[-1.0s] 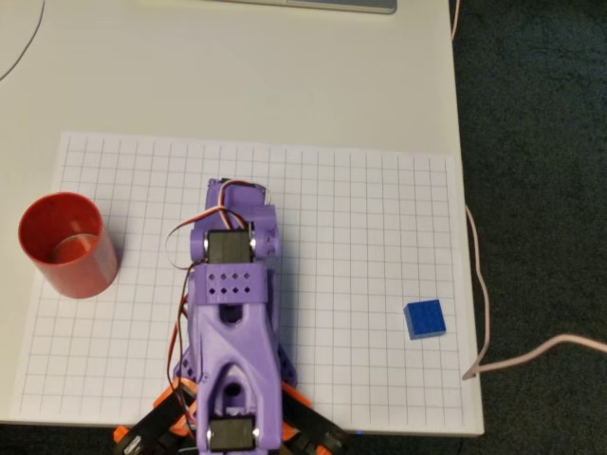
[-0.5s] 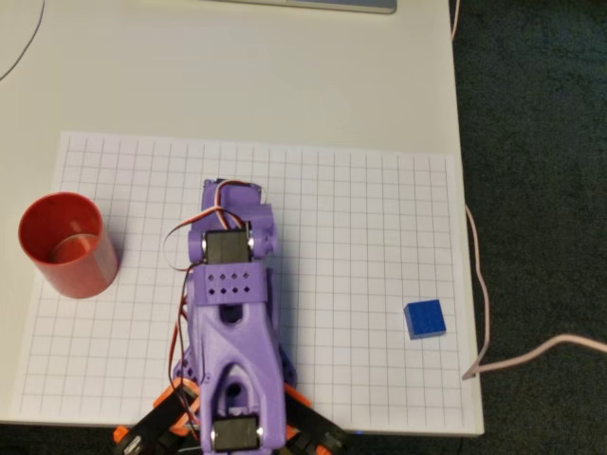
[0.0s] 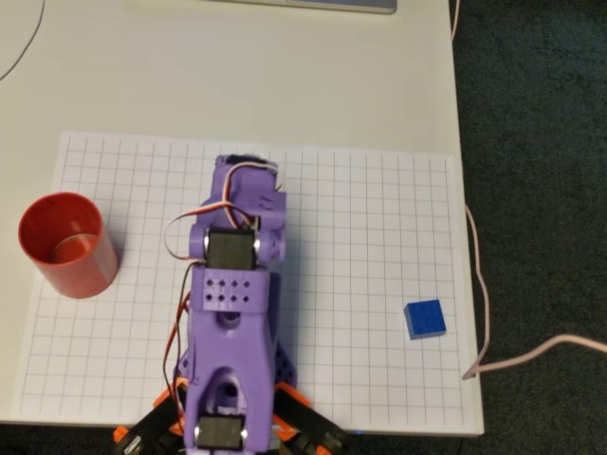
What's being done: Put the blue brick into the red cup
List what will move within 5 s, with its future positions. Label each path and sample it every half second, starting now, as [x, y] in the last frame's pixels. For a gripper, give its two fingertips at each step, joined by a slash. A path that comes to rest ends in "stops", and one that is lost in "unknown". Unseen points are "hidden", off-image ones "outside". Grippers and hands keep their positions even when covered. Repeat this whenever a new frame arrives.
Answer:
blue brick: [425, 319] [425, 319] [425, 319] [425, 319] [425, 319] [425, 319] [425, 319] [425, 319] [425, 319] [411, 321] [419, 325]
gripper: [248, 168]/[248, 168] [324, 102]/[324, 101] [434, 201]/[434, 201] [407, 297]/[408, 297] [405, 314]/[405, 314] [422, 307]/[422, 307] [411, 318]/[412, 318] [401, 314]/[472, 327] [393, 306]/[470, 318] [392, 312]/[445, 321] [404, 315]/[428, 321]

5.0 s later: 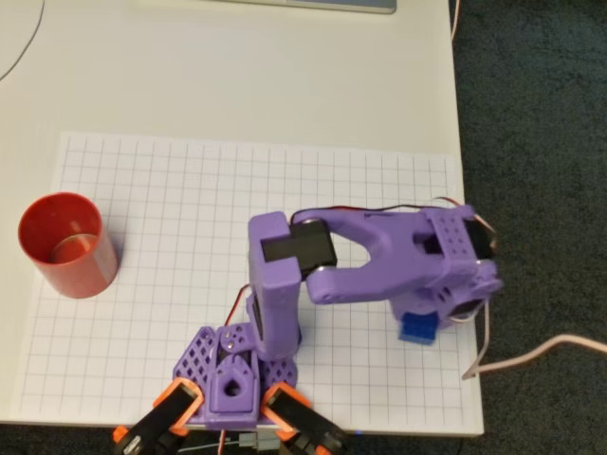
blue brick: [419, 325] [446, 149] hidden hidden hidden hidden hidden hidden [80, 246] stops
gripper: [404, 315]/[428, 321] [421, 146]/[445, 131] [156, 102]/[156, 73] [53, 225]/[35, 200] [58, 249]/[38, 223] [55, 248]/[35, 222] [60, 239]/[4, 146] [61, 232]/[60, 231] [202, 84]/[202, 84] [278, 99]/[278, 99] [266, 177]/[266, 177]

